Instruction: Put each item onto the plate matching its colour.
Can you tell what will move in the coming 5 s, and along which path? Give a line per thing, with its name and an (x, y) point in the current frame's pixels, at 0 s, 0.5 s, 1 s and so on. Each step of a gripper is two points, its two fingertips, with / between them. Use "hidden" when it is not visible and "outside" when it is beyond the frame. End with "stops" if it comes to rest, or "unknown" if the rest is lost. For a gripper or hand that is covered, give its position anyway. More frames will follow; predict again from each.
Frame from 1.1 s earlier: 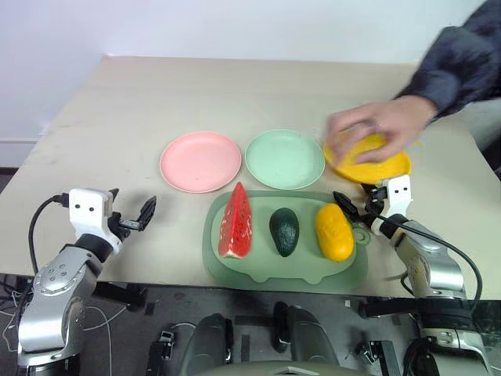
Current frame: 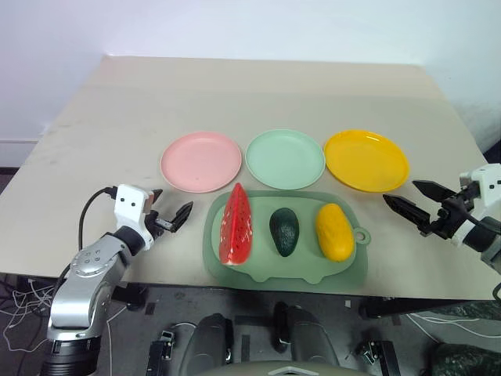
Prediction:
yellow mango: (334, 232) (334, 232) (333, 231) (333, 220) (348, 183) (356, 154) stops
dark green avocado: (284, 231) (284, 231) (284, 231) (284, 231) (284, 231) (284, 231) (284, 231) (284, 231) (284, 230) (287, 224) (292, 155)
left gripper: (162, 190)/(193, 202) (186, 196)/(213, 209) (189, 198)/(216, 211) (179, 200)/(208, 212) (172, 192)/(203, 204) (165, 189)/(198, 201) (171, 188)/(203, 201) (176, 186)/(207, 201) (174, 191)/(205, 204) (179, 197)/(209, 211) (185, 208)/(211, 227)
right gripper: (383, 195)/(413, 181) (345, 212)/(374, 197) (318, 225)/(347, 211) (313, 227)/(337, 208) (326, 189)/(348, 171) (339, 154)/(363, 139) (307, 190)/(331, 173) (275, 225)/(299, 206) (268, 233)/(293, 214) (270, 226)/(293, 209) (276, 159)/(296, 142)

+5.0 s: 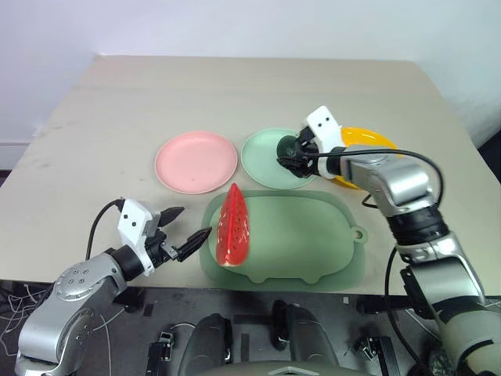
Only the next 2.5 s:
red watermelon slice: (236, 226) (236, 226) (237, 225) (236, 217) (216, 176) (200, 155)
left gripper: (185, 208)/(211, 227) (200, 206)/(228, 227) (222, 206)/(251, 229) (227, 208)/(252, 227) (205, 174)/(229, 187) (190, 156)/(215, 163)
right gripper: (276, 159)/(296, 142) (276, 154)/(298, 138) (280, 148)/(305, 124) (283, 153)/(308, 131) (304, 176)/(327, 154) (302, 200)/(323, 176)

